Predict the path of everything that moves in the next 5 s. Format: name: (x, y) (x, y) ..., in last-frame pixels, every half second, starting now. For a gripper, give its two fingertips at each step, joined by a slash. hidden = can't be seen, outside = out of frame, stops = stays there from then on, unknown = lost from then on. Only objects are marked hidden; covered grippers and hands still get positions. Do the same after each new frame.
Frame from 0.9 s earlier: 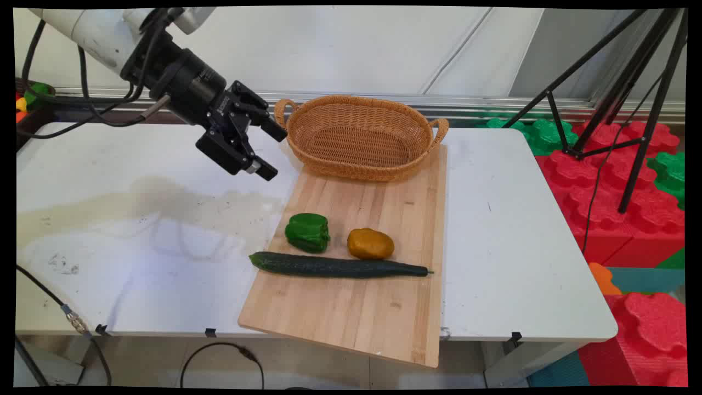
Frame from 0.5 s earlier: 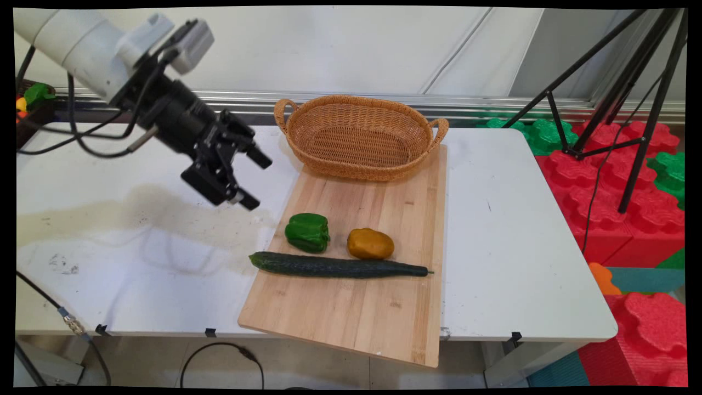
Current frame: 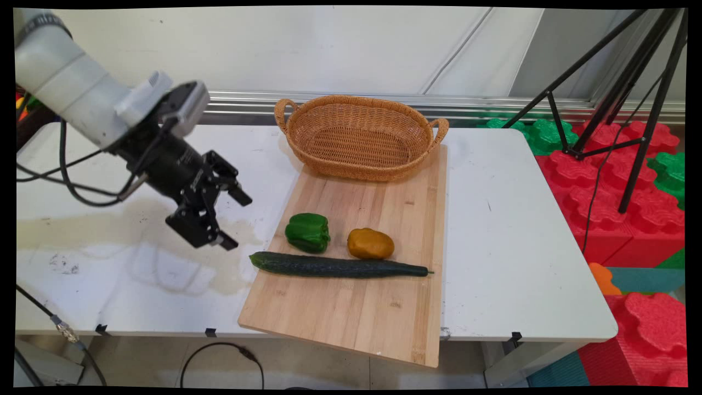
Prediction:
long dark green cucumber: (338, 267) (338, 267) (338, 267) (338, 267) (339, 267) (341, 269) (343, 263) (342, 234) (336, 185) (331, 138) (337, 118)
black two-finger gripper: (248, 202)/(233, 246) (246, 228)/(233, 272) (256, 241)/(246, 284) (266, 245)/(258, 287) (271, 251)/(266, 278) (274, 252)/(270, 273) (268, 244)/(264, 266) (257, 219)/(253, 242) (246, 181)/(244, 204) (237, 144)/(237, 166) (261, 127)/(261, 146)

